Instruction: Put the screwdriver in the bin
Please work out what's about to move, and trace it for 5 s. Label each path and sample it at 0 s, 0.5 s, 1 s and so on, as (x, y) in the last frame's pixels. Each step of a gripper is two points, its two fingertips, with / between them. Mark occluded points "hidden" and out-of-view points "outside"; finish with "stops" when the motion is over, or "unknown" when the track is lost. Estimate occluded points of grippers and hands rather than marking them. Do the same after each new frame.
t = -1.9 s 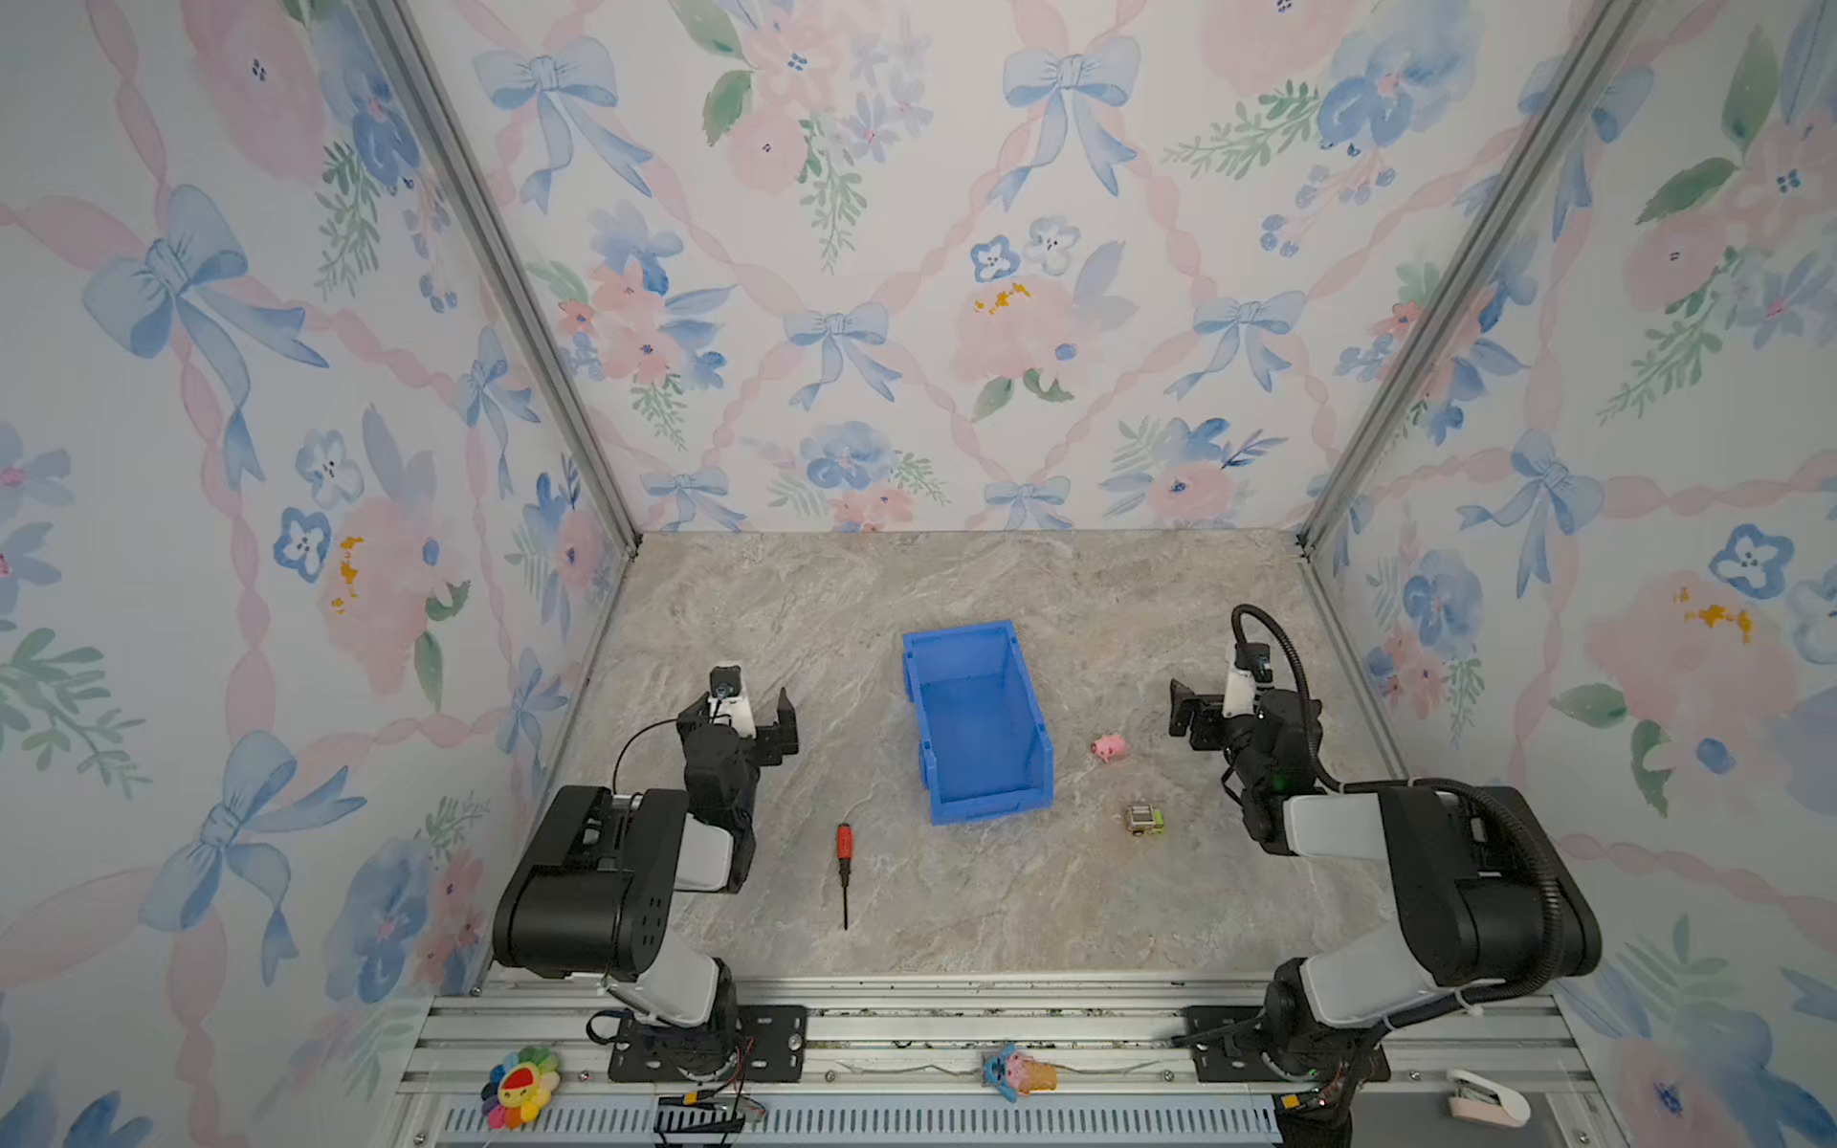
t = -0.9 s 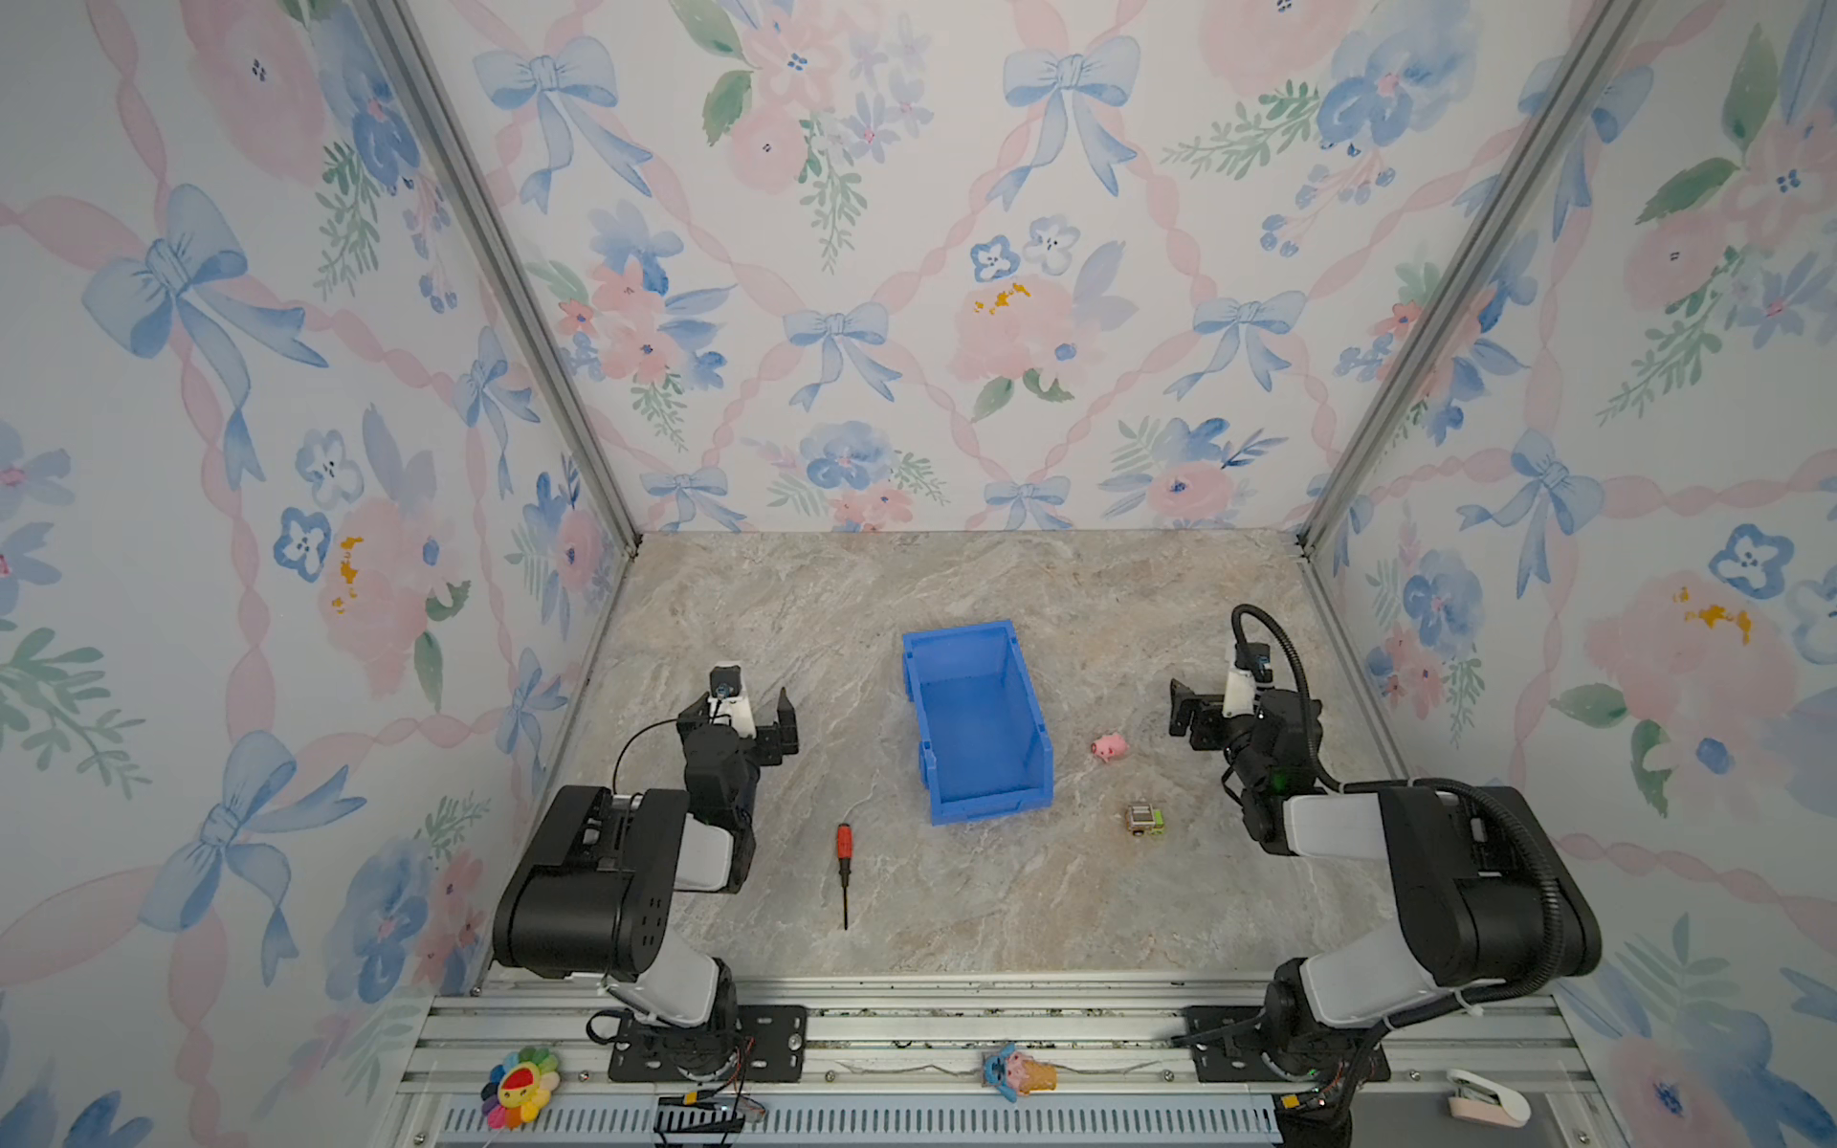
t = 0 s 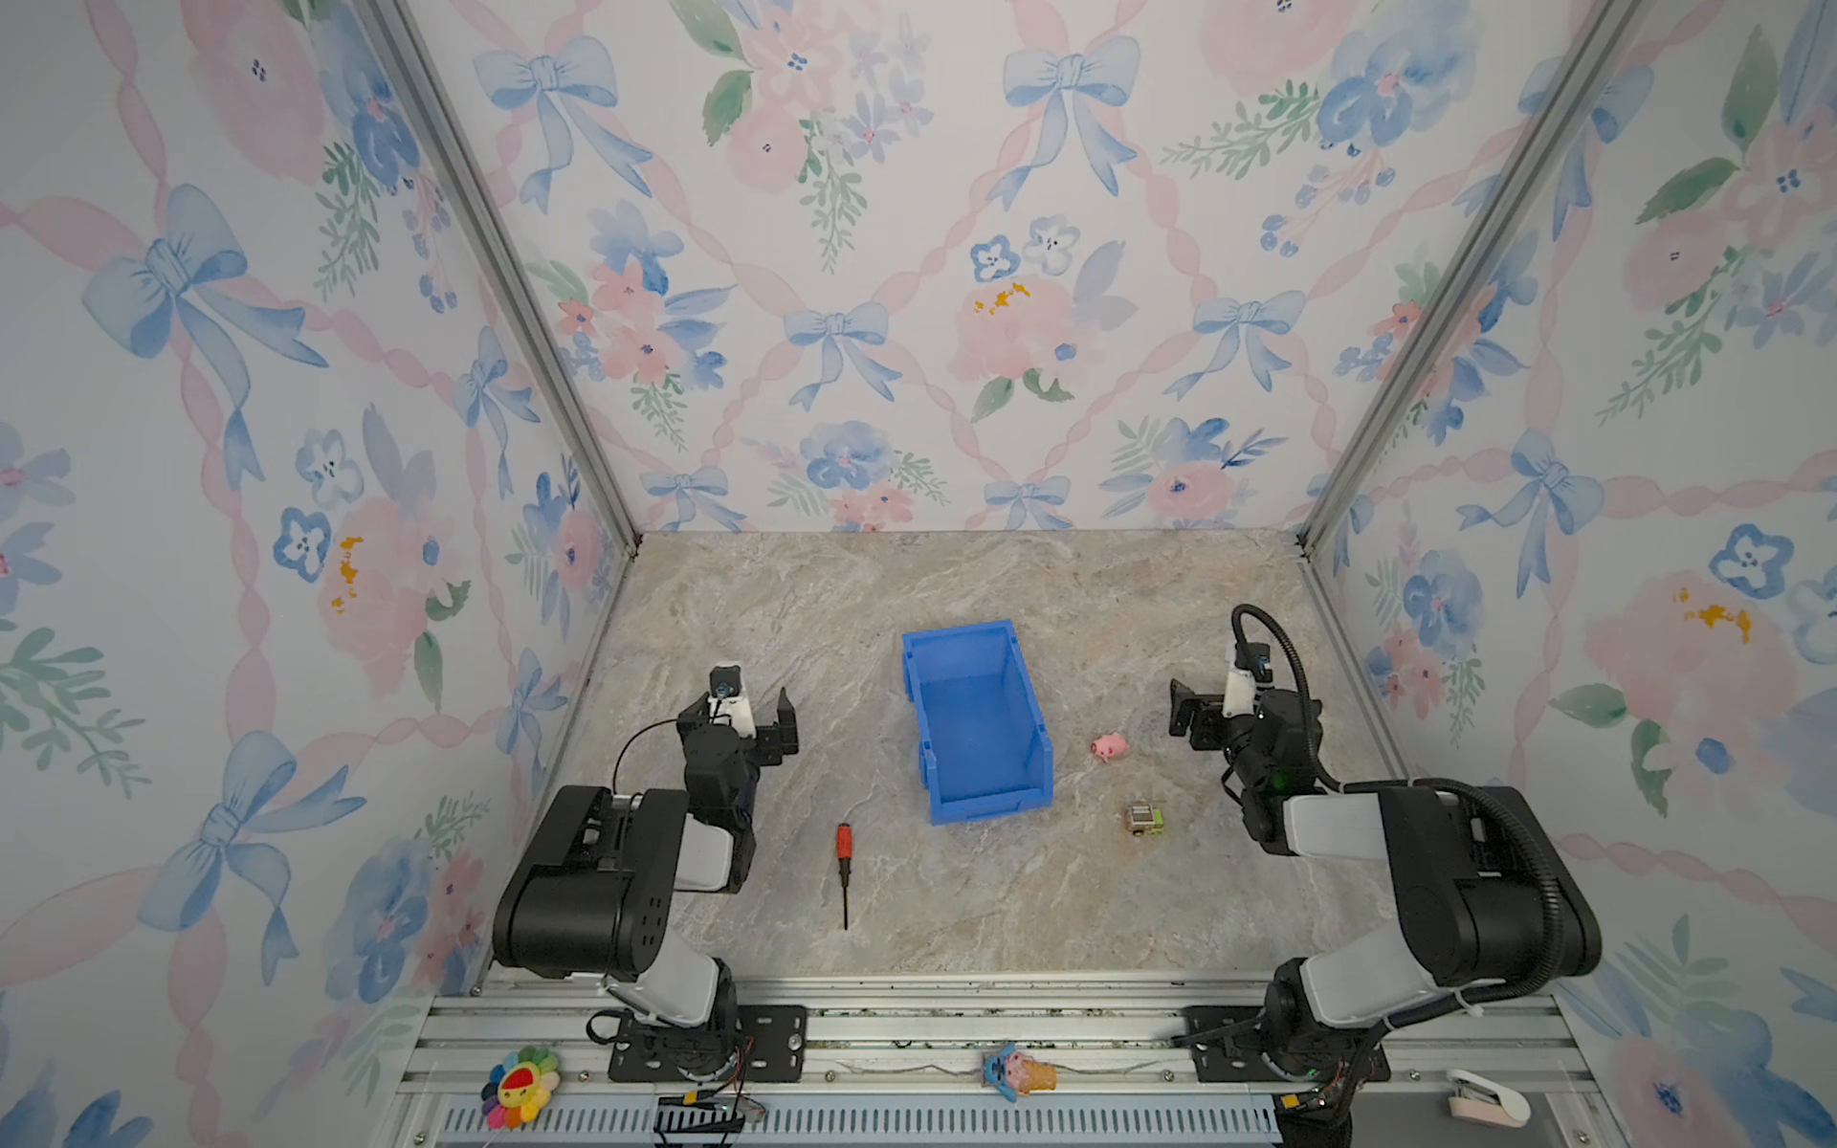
red-handled screwdriver: (844, 867) (844, 867) (844, 867) (844, 867) (844, 867) (844, 867) (844, 867) (846, 869) (855, 867) (907, 775) (953, 708)
robot's left gripper: (714, 696)/(784, 693) (705, 686)/(778, 682) (707, 699)/(782, 689) (744, 756)/(816, 737) (796, 829)/(868, 808) (809, 843)/(880, 826) (810, 849)/(861, 836) (836, 839)/(855, 836) (848, 835)/(855, 834) (894, 728)/(900, 726) (955, 672)/(961, 670)
robot's right gripper: (1173, 683)/(1240, 682) (1187, 674)/(1258, 674) (1207, 686)/(1286, 694) (1187, 719)/(1267, 733) (1154, 767)/(1231, 771) (1132, 769)/(1207, 764) (1131, 767)/(1206, 763) (1143, 762)/(1219, 759) (1146, 758)/(1223, 756) (1125, 735)/(1198, 733) (1108, 709)/(1181, 708)

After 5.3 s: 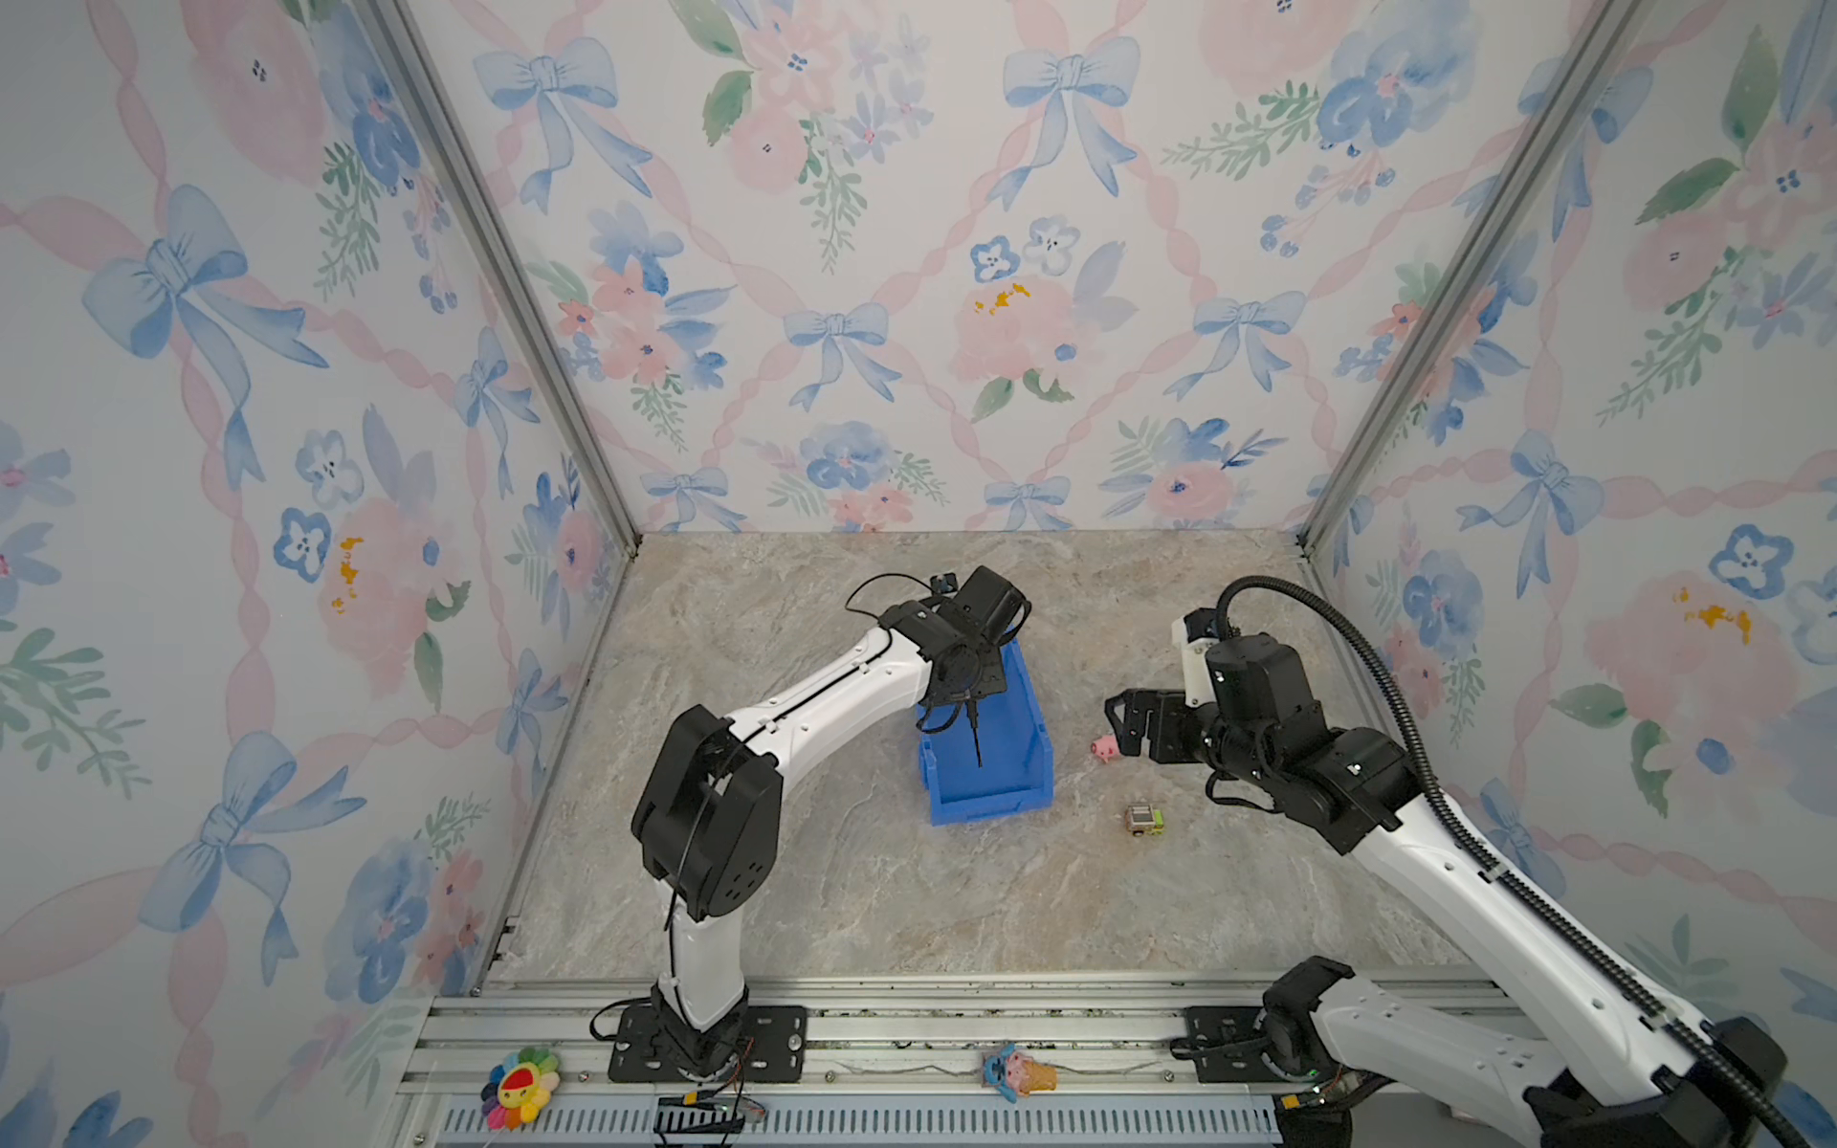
red-handled screwdriver: (970, 706) (974, 722) (976, 736) stops
robot's left gripper: (964, 680)/(970, 679) (967, 694)/(973, 693) (966, 708)/(971, 707) (965, 717)/(971, 716) (967, 718)/(973, 717) (958, 713)/(990, 707) (952, 675)/(1029, 667) (807, 697)/(890, 691) (687, 755)/(767, 735) (674, 769)/(753, 759) (670, 762)/(744, 745)
robot's right gripper: (1108, 705)/(1181, 705) (1111, 703)/(1185, 704) (1124, 699)/(1199, 700) (1127, 697)/(1202, 699) (1127, 700)/(1202, 702) (1130, 699)/(1205, 701) (1155, 709)/(1231, 713) (1180, 728)/(1256, 739) (1217, 750)/(1296, 767) (1200, 765)/(1278, 769) (1189, 745)/(1264, 745)

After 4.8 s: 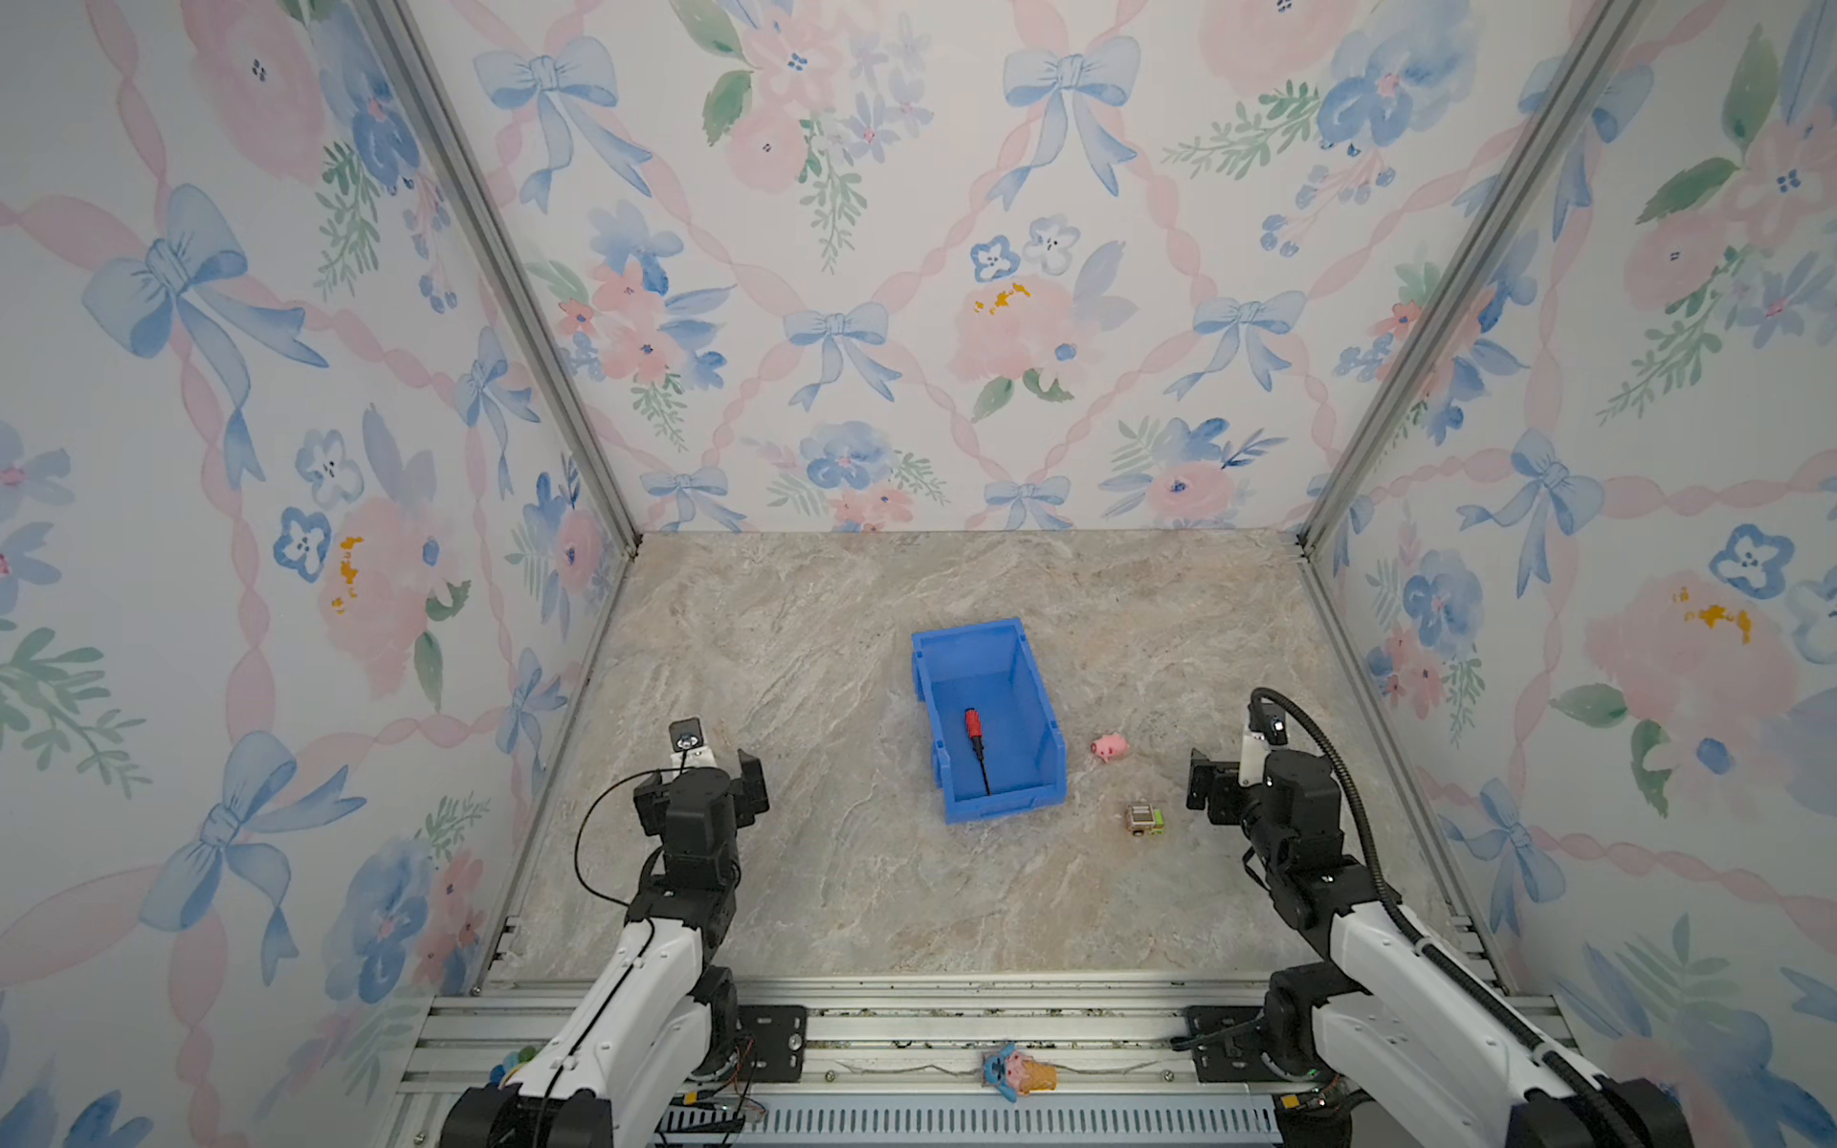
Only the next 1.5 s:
robot's left gripper: (663, 774)/(739, 755) (675, 743)/(749, 727) (683, 713)/(754, 698) (700, 705)/(772, 697)
robot's right gripper: (1194, 754)/(1271, 754) (1179, 719)/(1253, 719) (1176, 692)/(1248, 692) (1187, 684)/(1258, 690)

